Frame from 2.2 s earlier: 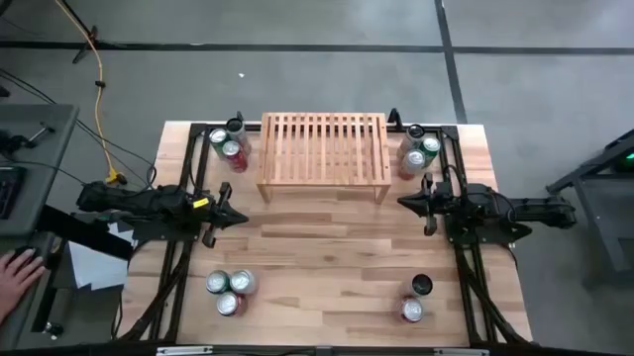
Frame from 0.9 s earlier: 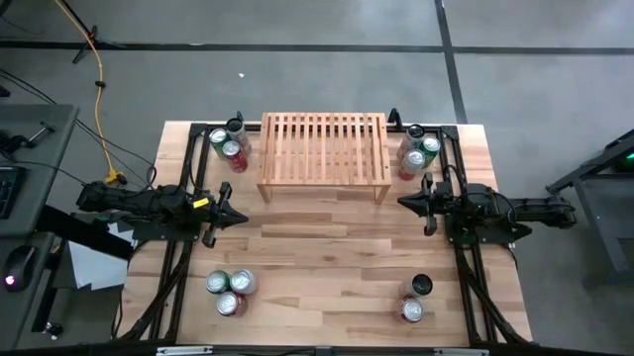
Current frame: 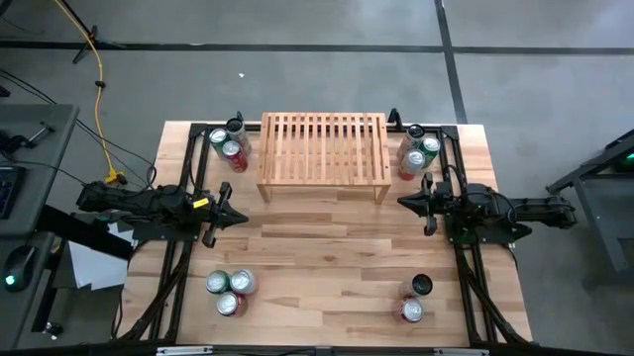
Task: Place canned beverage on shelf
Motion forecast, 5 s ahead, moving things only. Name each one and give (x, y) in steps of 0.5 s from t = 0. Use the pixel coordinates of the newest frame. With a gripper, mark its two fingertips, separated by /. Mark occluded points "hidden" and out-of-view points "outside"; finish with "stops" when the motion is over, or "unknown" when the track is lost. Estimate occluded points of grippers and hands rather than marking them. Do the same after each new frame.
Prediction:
robot's left gripper: (248, 221)/(248, 221) (222, 180)/(222, 180) (270, 160)/(270, 160) (244, 118)/(247, 119) (222, 109)/(241, 114) (227, 120)/(247, 121) (223, 119)/(244, 120) (220, 117)/(241, 117) (223, 117)/(244, 117) (228, 124)/(249, 124) (230, 126)/(250, 126)

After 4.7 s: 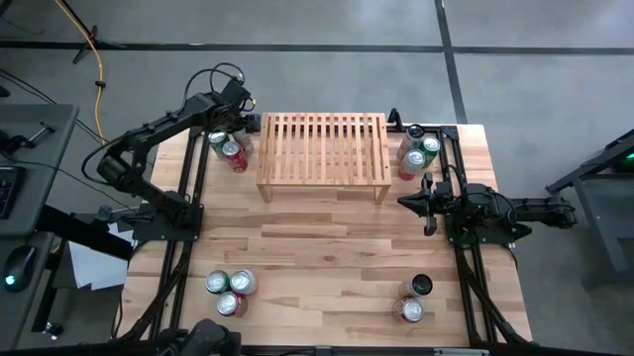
tall silver can with black top: (241, 136) (241, 136) (237, 121) (252, 89) (263, 110) (269, 119) stops
robot's left gripper: (228, 127)/(248, 127) (231, 127)/(247, 128) (225, 112)/(240, 114) (236, 75)/(250, 79) (248, 100)/(260, 109) (264, 98)/(274, 108) (262, 97)/(274, 109) (262, 97)/(274, 109) (262, 95)/(275, 111) (246, 72)/(262, 87) (253, 87)/(263, 100)

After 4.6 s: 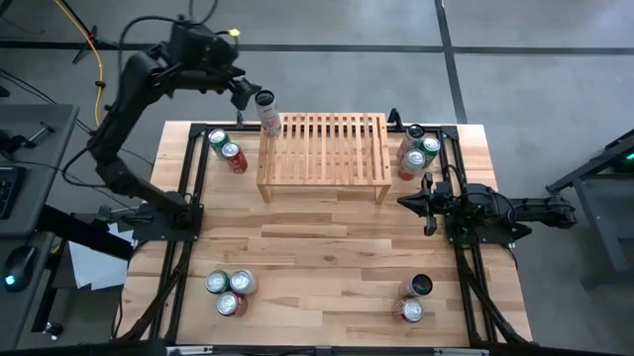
tall silver can with black top: (410, 142) (410, 142) (410, 142) (410, 142) (410, 142) (410, 142) (410, 142) (410, 142) (410, 142) (411, 117) (369, 116)
robot's left gripper: (245, 75)/(260, 89) (257, 95)/(265, 109) (252, 91)/(256, 107) (249, 88)/(253, 106) (246, 89)/(251, 108) (246, 90)/(251, 109) (246, 91)/(250, 109) (246, 91)/(250, 109) (246, 91)/(251, 109) (247, 90)/(252, 108) (252, 90)/(257, 108)
robot's right gripper: (397, 200)/(397, 200) (397, 198)/(397, 198) (445, 147)/(445, 147) (438, 110)/(440, 110) (410, 125)/(421, 125) (411, 119)/(430, 123) (407, 126)/(426, 129) (406, 130)/(424, 133) (406, 133)/(422, 135) (413, 105)/(428, 105) (374, 109)/(382, 101)

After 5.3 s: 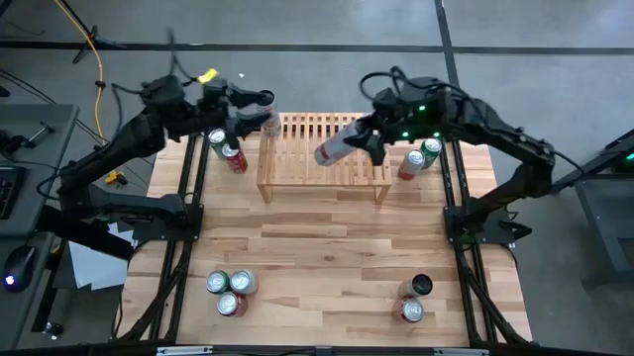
tall silver can with black top: (341, 143) (325, 155) (322, 158) (316, 161) (308, 153) (294, 144) (280, 141) (283, 147) (290, 153) (292, 155) (297, 150)
robot's left gripper: (269, 99)/(274, 117) (305, 139)/(305, 160) (315, 152)/(315, 174) (316, 155)/(316, 177) (313, 153)/(314, 167) (292, 134)/(295, 149) (282, 140)/(282, 151) (293, 153)/(291, 164) (299, 155)/(296, 166) (300, 154)/(297, 166) (296, 150)/(292, 165)
robot's right gripper: (344, 138)/(350, 125) (326, 154)/(331, 139) (323, 156)/(327, 141) (315, 160)/(318, 145) (314, 160)/(318, 140) (336, 147)/(343, 126) (302, 150)/(305, 132) (295, 144)/(296, 127) (291, 158)/(292, 140) (288, 153)/(288, 141) (293, 152)/(294, 139)

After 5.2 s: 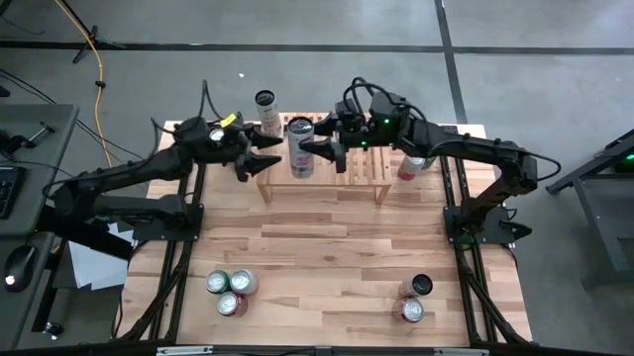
tall silver can with black top: (301, 147) (278, 146) (272, 142) (269, 138) (267, 134) (266, 133) (267, 131) stops
robot's left gripper: (282, 141)/(281, 158) (236, 104)/(237, 126) (233, 102)/(235, 123) stops
robot's right gripper: (300, 145)/(301, 132) (274, 149)/(278, 135) (263, 137)/(271, 124) (265, 130)/(273, 118) (260, 134)/(268, 122) (260, 134)/(268, 121) (262, 129)/(270, 117) (263, 127)/(272, 114) (262, 128)/(273, 113) (273, 131)/(283, 114) (322, 144)/(328, 124)

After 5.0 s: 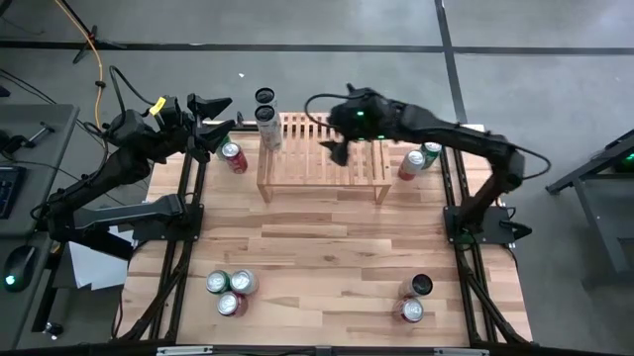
robot's left gripper: (232, 100)/(235, 120) (236, 100)/(240, 120) (241, 103)/(243, 122) (254, 133)/(253, 151) (265, 154)/(264, 175) (265, 154)/(264, 178) (265, 152)/(265, 175) stops
robot's right gripper: (322, 144)/(328, 124) (366, 169)/(373, 154) (370, 153)/(375, 142) (354, 158)/(358, 142) (355, 155)/(358, 137) (355, 156)/(357, 140) (362, 208)/(365, 195) (393, 260)/(397, 246) (408, 278)/(425, 263) (410, 288)/(432, 278) (416, 274)/(437, 271)

